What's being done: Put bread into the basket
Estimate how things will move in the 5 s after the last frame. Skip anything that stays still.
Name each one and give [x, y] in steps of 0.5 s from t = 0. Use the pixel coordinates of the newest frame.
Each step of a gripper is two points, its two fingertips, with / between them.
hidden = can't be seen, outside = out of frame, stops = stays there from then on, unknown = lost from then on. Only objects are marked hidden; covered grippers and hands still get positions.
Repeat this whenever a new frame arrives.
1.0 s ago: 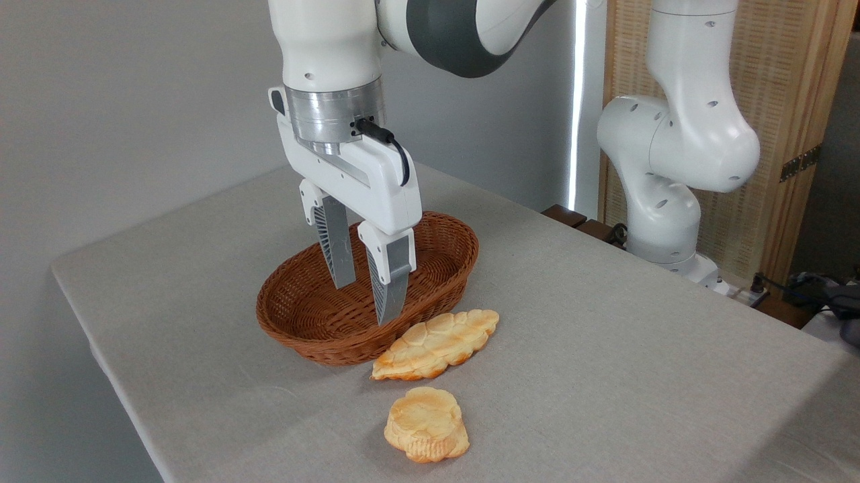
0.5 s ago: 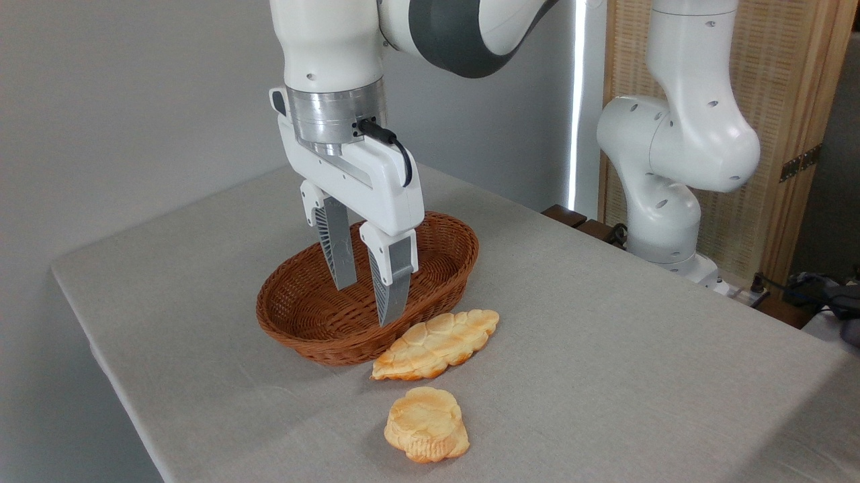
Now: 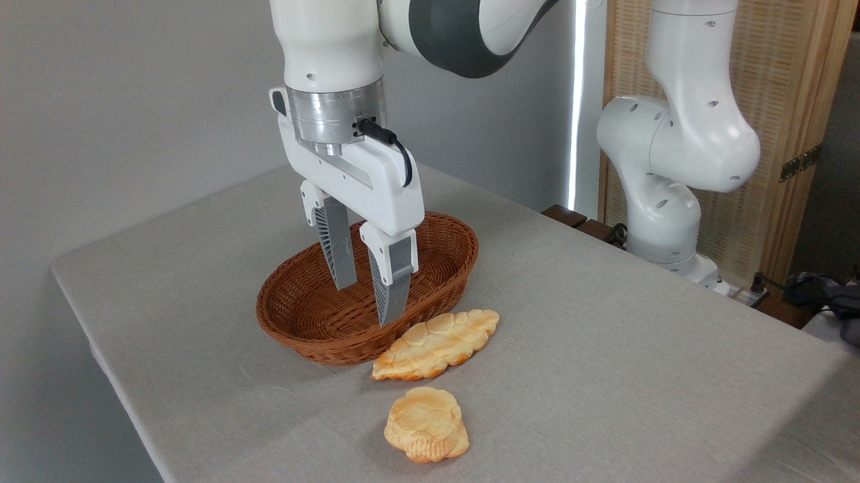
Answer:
robot gripper: [345, 287]/[387, 325] [345, 287]/[387, 323] [375, 301]/[413, 341] [407, 308]/[435, 354] [442, 306]/[451, 360] [462, 308]/[459, 365] [459, 317]/[455, 370] [456, 326]/[451, 375] [455, 330]/[450, 371] [455, 333]/[449, 365] [454, 336]/[449, 359]

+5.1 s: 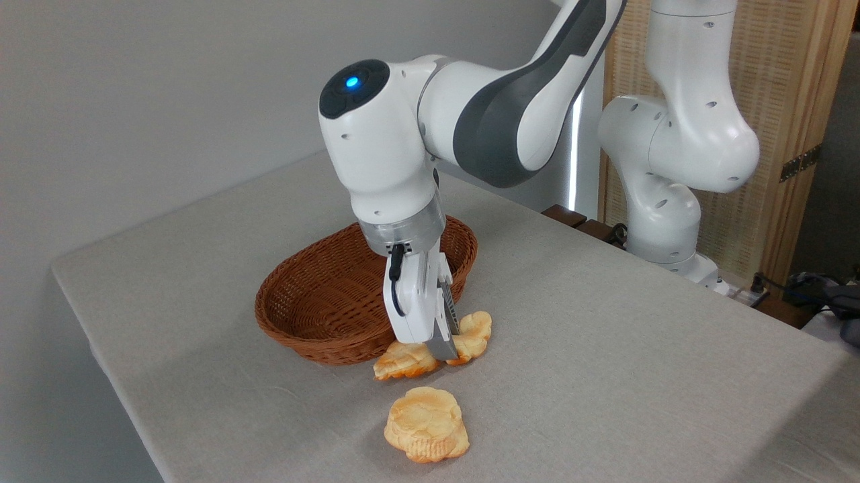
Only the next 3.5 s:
long leaf-shaped bread: [434, 347] [434, 343] [434, 339] [403, 314] [372, 289] [341, 264] [347, 296] [351, 315]
robot gripper: [454, 337]/[449, 358] [454, 333]/[449, 354] [454, 329]/[450, 349] [422, 301]/[418, 319] [391, 272]/[387, 290] [359, 244]/[355, 260] [357, 253]/[373, 280] [356, 258]/[384, 293]

